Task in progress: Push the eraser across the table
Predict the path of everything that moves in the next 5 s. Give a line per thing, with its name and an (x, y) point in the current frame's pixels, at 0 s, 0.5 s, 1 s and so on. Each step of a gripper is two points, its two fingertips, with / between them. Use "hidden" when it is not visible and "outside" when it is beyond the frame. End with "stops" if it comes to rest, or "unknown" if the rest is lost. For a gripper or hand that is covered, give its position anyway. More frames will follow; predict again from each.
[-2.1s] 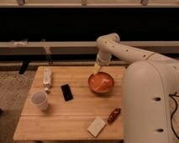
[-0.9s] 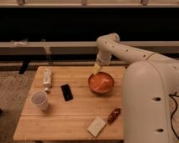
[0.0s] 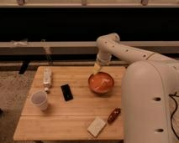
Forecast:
black rectangular eraser: (67, 92) (67, 92) (67, 92) (67, 92) (67, 92) (67, 92) (67, 92) (67, 92) (67, 93) (68, 95) (68, 99)
robot's right gripper: (94, 75)/(105, 65) (93, 75)/(104, 65) (78, 77)/(88, 65) (68, 81)/(74, 72) (67, 79)/(68, 77) (64, 80)/(64, 80) (63, 82)/(64, 81) (62, 84)/(63, 83) (64, 85)/(64, 84) (67, 87)/(68, 86) (70, 91)/(70, 90)

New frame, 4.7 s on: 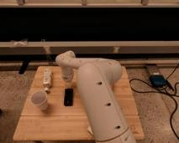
black rectangular eraser: (69, 97) (68, 101) (67, 105) (66, 107) (65, 108) (57, 112) stops
robot's right gripper: (69, 88)/(69, 88) (72, 93)/(72, 93) (76, 99)/(76, 98) (75, 101)/(75, 100) (74, 102)/(74, 102) (68, 112)/(68, 111) (64, 114)/(64, 113) (58, 111)/(58, 110) (52, 110)/(52, 109) (53, 105)/(53, 104) (56, 104)/(55, 103)

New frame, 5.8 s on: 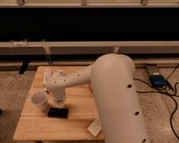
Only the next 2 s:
black rectangular eraser: (58, 113) (59, 116) (59, 119) (58, 121) (58, 122)
robot's right gripper: (60, 108)/(60, 107) (63, 111)/(62, 110) (64, 115)/(64, 114) (64, 120)/(64, 119) (65, 114)/(64, 113)

